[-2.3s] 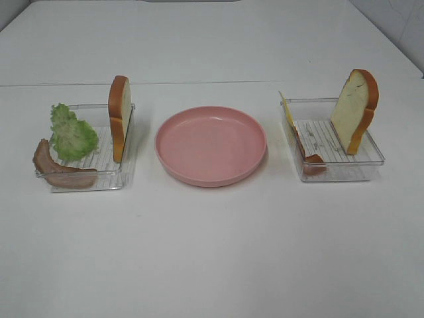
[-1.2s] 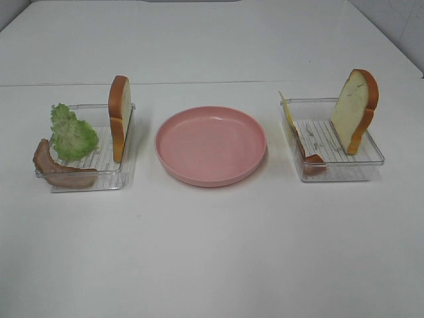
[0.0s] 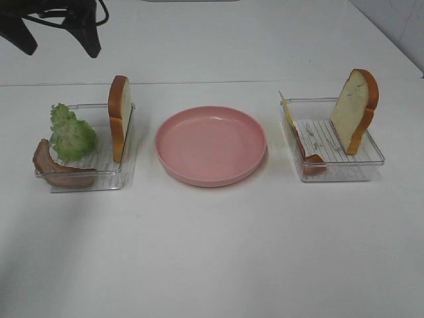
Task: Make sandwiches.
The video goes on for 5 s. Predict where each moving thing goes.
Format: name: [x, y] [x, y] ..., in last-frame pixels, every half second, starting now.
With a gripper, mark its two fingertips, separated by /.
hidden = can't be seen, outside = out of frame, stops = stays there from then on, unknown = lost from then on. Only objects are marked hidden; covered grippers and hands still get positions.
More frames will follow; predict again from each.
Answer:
white bread slice: [120, 118] [120, 118] [120, 118] [120, 118] [115, 122] [119, 66] [176, 71] [207, 103] [223, 129] [224, 137] [214, 145]
left gripper: [31, 54]/[95, 57] [88, 84]/[147, 89] [87, 91]/[143, 101] [93, 104]/[141, 114] [103, 105]/[126, 111] [106, 44]/[125, 50] [162, 52]/[178, 55] [194, 86]/[207, 88] [210, 115]/[222, 116] [207, 125]/[222, 125] [163, 115]/[202, 118]

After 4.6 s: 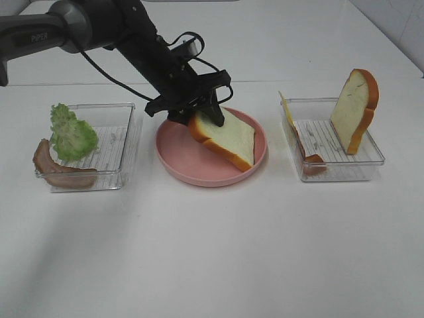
white bread slice: [223, 138] [212, 147] stops
green lettuce leaf: [72, 134] [72, 134] [72, 134] [72, 134] [72, 134] [72, 134] [72, 134] [72, 134] [61, 92] [130, 81] [192, 77]
left gripper: [206, 127]/[221, 127] [152, 113]/[197, 116] [51, 61]/[108, 71] [6, 66]/[65, 76] [13, 93]/[66, 101] [30, 121]/[76, 128] [44, 127]/[65, 129] [54, 127]/[59, 127] [49, 83]/[54, 85] [118, 72]/[123, 73] [181, 68]/[185, 69]

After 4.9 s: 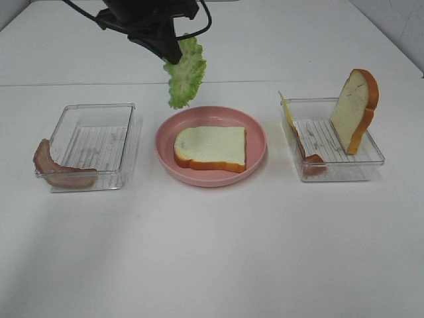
green lettuce leaf: [185, 72] [223, 99] [236, 122] [215, 136] [215, 135] [214, 136] [210, 139] [206, 142] stops
left gripper: [173, 63]/[178, 64] [212, 90]/[216, 91] [230, 115]/[235, 115] [199, 126]/[204, 126] [198, 126]/[203, 126] [195, 127]/[200, 127] [180, 125]/[202, 126] [129, 117]/[178, 119] [48, 105]/[104, 111] [0, 113]/[57, 120] [1, 145]/[57, 151]

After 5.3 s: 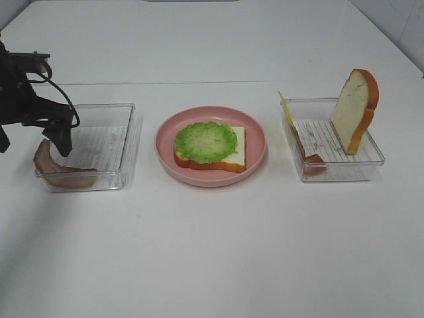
bacon strip: [60, 170] [60, 170] [60, 170] [60, 170] [53, 148] [88, 122] [164, 110] [240, 97] [246, 115] [237, 127] [223, 130]
left gripper: [3, 152]/[66, 156] [13, 156]/[59, 159] [27, 157]/[47, 158] [35, 157]/[43, 158] [38, 133]/[44, 135] [80, 106]/[86, 107] [155, 92]/[161, 93] [231, 78]/[236, 78] [239, 97]/[244, 97] [227, 109]/[232, 109] [206, 111]/[210, 111]

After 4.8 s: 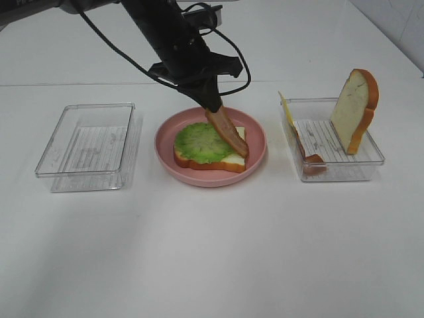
bacon strip: [227, 131] [218, 130] [213, 134] [209, 138] [205, 140] stops
left gripper: [212, 111]/[217, 112] [197, 109]/[203, 110] [185, 101]/[209, 104] [173, 93]/[214, 98] [155, 73]/[208, 82] [39, 37]/[98, 41] [0, 57]/[29, 62] outside outside outside outside

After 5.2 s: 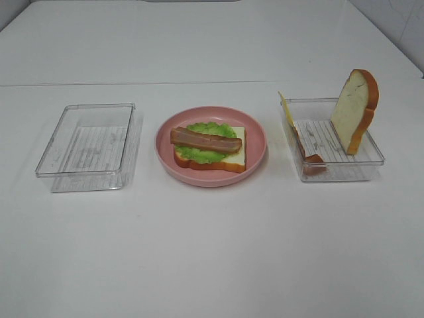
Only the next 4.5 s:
bacon strip: [309, 157] [309, 157] [309, 157] [309, 157] [309, 157] [309, 157] [310, 157] [311, 157] [308, 138] [259, 89]
right gripper: outside outside [415, 108]/[423, 123] [307, 95]/[372, 109] [272, 123]/[329, 131] [285, 136]/[322, 140] [298, 150]/[315, 150] [302, 151]/[311, 152] [304, 132]/[308, 132] [260, 79]/[264, 81]

